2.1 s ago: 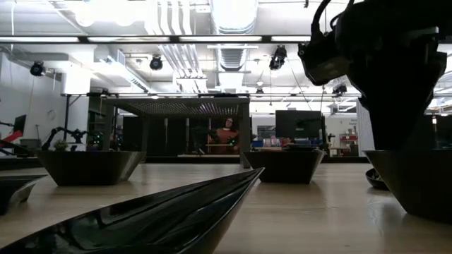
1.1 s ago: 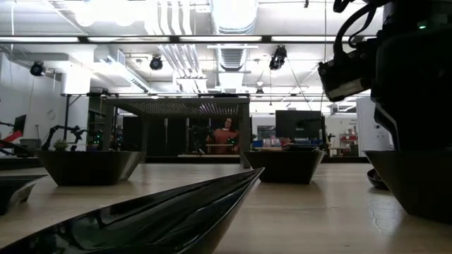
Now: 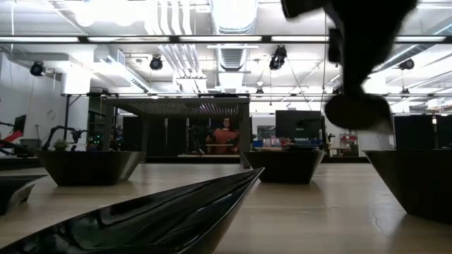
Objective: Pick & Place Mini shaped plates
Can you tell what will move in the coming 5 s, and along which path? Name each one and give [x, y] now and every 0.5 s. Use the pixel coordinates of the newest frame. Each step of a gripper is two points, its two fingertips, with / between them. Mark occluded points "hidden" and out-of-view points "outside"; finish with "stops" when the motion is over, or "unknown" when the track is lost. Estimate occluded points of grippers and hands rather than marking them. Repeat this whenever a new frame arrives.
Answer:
black leaf-shaped mini plate: [359, 113] [279, 24] hidden hidden hidden hidden hidden hidden hidden hidden [189, 84]
robot's left gripper: outside outside outside outside outside outside outside outside outside [171, 42]/[171, 42] [185, 83]/[185, 83]
robot's right gripper: [348, 94]/[348, 94] outside outside outside outside outside outside outside outside outside outside

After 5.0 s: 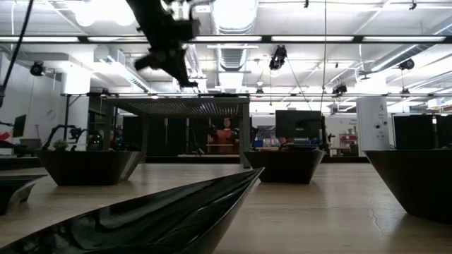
black leaf-shaped mini plate: [189, 84] [192, 96] stops
robot's left gripper: [185, 83]/[185, 83] [189, 97]/[189, 97] [191, 96]/[189, 98] [190, 95]/[188, 98] [192, 88]/[190, 92] [189, 63]/[188, 66] [182, 22]/[182, 15] outside outside outside outside

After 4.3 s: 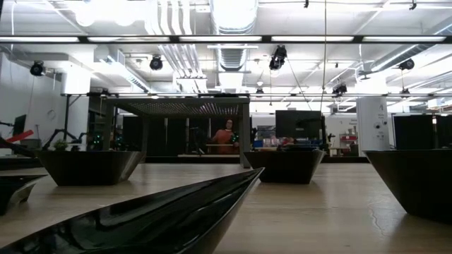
black leaf-shaped mini plate: [141, 223] [141, 223] [141, 223] [146, 224] [146, 224] [146, 224] [125, 211] [107, 146] [106, 64] [159, 58] [200, 55]
robot's left gripper: outside outside outside [77, 200]/outside [98, 198]/outside [90, 219]/outside outside outside [63, 33]/[63, 33] [166, 14]/[166, 14] [194, 60]/[194, 60]

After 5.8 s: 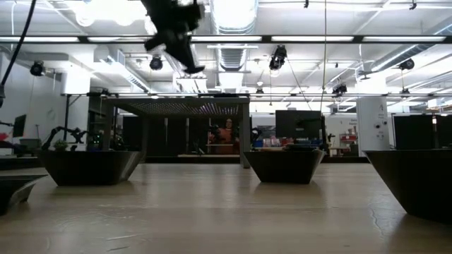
black leaf-shaped mini plate: [194, 69] [191, 45] [189, 20] [186, 1] stops
robot's left gripper: [191, 70]/[191, 70] [185, 14]/[185, 14] [178, 2]/[178, 2] stops
robot's right gripper: outside outside outside outside outside outside outside outside/[214, 8] outside/[208, 14] [197, 4]/[204, 12] [199, 9]/[199, 9]

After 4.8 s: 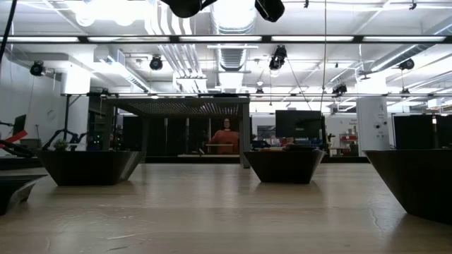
black leaf-shaped mini plate: [185, 4] [188, 4] [185, 3] [185, 0] [189, 6] [194, 28] [199, 58] [195, 77] [196, 89] [198, 93] [199, 95]
robot's left gripper: [175, 5]/[175, 5] outside outside outside outside outside outside outside outside stops
robot's right gripper: [199, 7]/[199, 8] [197, 9]/[197, 9] [196, 8]/[196, 8] [193, 5]/[194, 5] [194, 13]/[194, 13] [204, 35]/[204, 35] [210, 61]/[210, 61] [201, 78]/[202, 78] [204, 88]/[204, 88] [204, 94]/[205, 94] [203, 94]/[203, 94]

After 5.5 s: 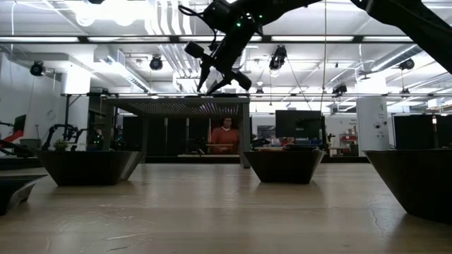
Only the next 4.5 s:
robot's right gripper: [199, 90]/[206, 94] [192, 73]/[200, 78] [184, 58]/[191, 65] [175, 38]/[184, 46] [234, 31]/[241, 37] [343, 8]/[345, 19] outside outside outside outside

